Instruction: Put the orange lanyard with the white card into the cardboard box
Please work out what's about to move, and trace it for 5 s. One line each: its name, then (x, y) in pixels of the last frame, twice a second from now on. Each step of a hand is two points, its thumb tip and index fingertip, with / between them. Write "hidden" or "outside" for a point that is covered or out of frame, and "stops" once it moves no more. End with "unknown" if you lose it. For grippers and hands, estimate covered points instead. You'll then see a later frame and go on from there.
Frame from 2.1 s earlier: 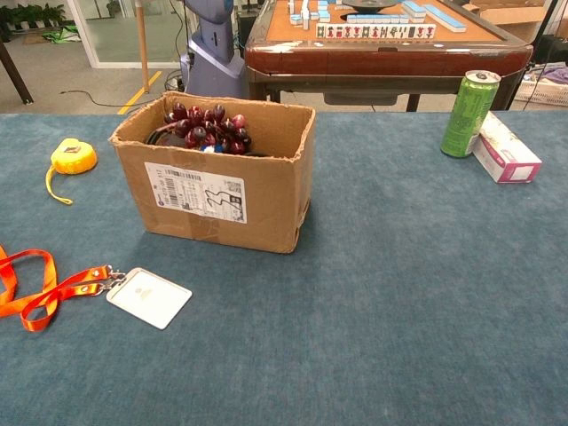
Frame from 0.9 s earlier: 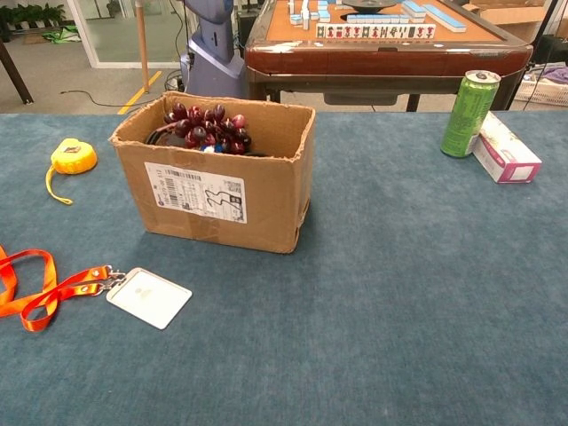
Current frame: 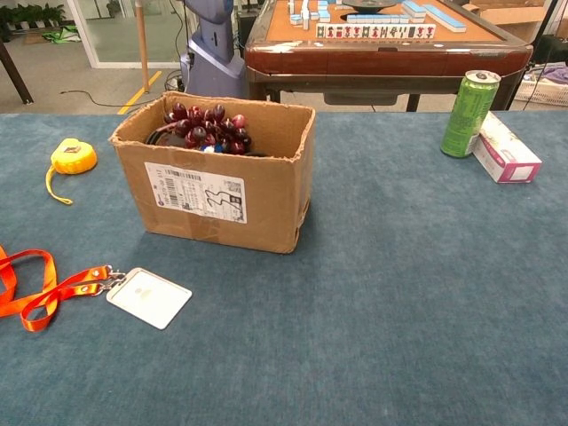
five-fingered robot hand: outside (0, 313)/(34, 243) (28, 313)/(67, 248) (67, 311)/(96, 256) (87, 307)/(115, 256) (84, 305)/(111, 258) (92, 299)/(115, 261) (92, 296)/(108, 266) (92, 296)/(105, 270) (93, 295)/(103, 272) (92, 288)/(96, 275)

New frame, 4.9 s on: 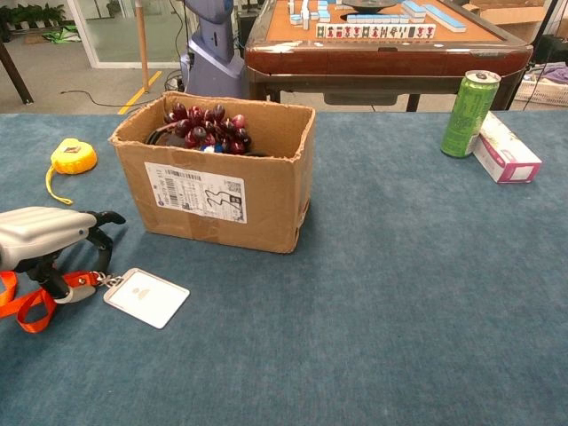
orange lanyard with white card: (90, 293) (86, 292) (64, 278) (25, 251) (18, 187) (43, 142) (108, 143) (146, 148) (155, 167) (162, 195) (163, 201)
five-fingered robot hand: (92, 289)/(98, 275) (89, 284)/(90, 274) (49, 260)/(50, 250) (12, 217)/(12, 207) (0, 130)/(0, 118) (36, 63)/(34, 49) (115, 47)/(114, 33) (171, 57)/(170, 43) (191, 77)/(199, 50) (198, 98)/(227, 38) (138, 98)/(174, 21)

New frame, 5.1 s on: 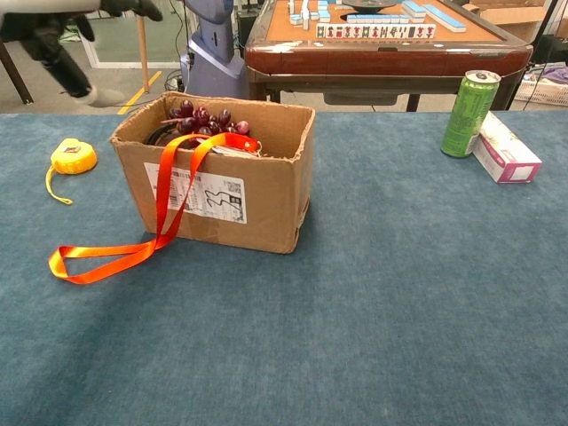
five-fingered robot hand: (122, 97)/(160, 18) (12, 121)/(51, 56) (1, 184)/(29, 129) (14, 228)/(42, 185) (37, 251)/(58, 215) (53, 261)/(70, 230) (51, 271)/(67, 240) (55, 274)/(69, 245) (49, 277)/(61, 252) (47, 281)/(62, 256) (40, 281)/(53, 257)

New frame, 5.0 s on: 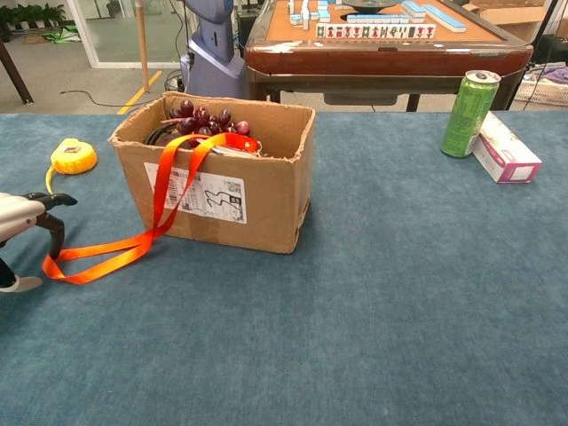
orange lanyard with white card: (160, 201) (159, 201) (152, 202) (142, 192) (135, 171) (137, 152) (151, 133) (169, 124) (184, 127) (191, 147) (196, 151)
five-fingered robot hand: (40, 281)/(53, 257) (38, 283)/(51, 260) (37, 283)/(31, 271) (18, 244)/(11, 231) (2, 174)/(0, 159) (7, 93)/(3, 77) (45, 34)/(39, 18) (115, 19)/(113, 3) (187, 34)/(187, 18) (222, 96)/(220, 80) (248, 121)/(251, 99)

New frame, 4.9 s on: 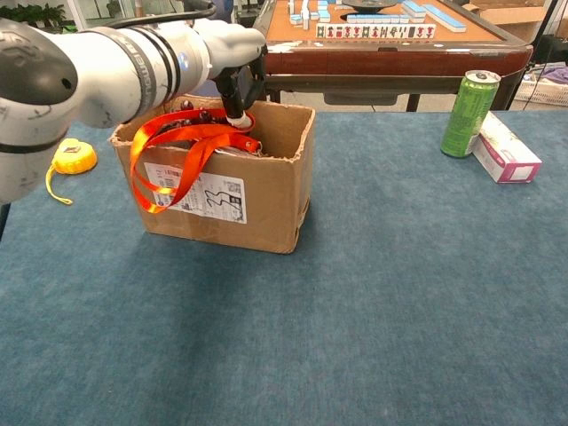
five-fingered robot hand: (248, 122)/(246, 106) (244, 112)/(267, 66) (241, 99)/(271, 28) (251, 98)/(279, 26) (215, 117)/(244, 55) (195, 97)/(226, 29) (150, 75)/(177, 7) (83, 88)/(106, 0) (48, 137)/(69, 16) (35, 178)/(55, 57) (62, 188)/(74, 71)

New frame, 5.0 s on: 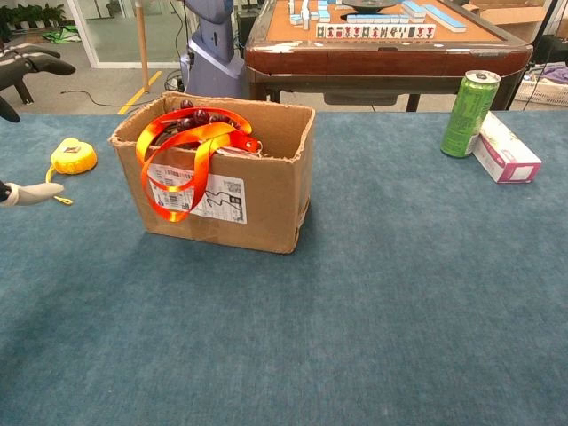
orange lanyard with white card: (197, 155) (197, 155) (197, 155) (197, 155) (197, 155) (198, 155) (198, 155) (198, 153) (194, 152) (192, 150) (188, 147)
five-fingered robot hand: (62, 188)/(74, 71) (106, 188)/(114, 69) (128, 193)/(131, 85) (137, 191)/(134, 94) (140, 189)/(135, 106) (150, 193)/(145, 110) (152, 186)/(146, 105) (162, 185)/(156, 103) (150, 182)/(139, 94) (141, 179)/(126, 76) (129, 163)/(115, 52)

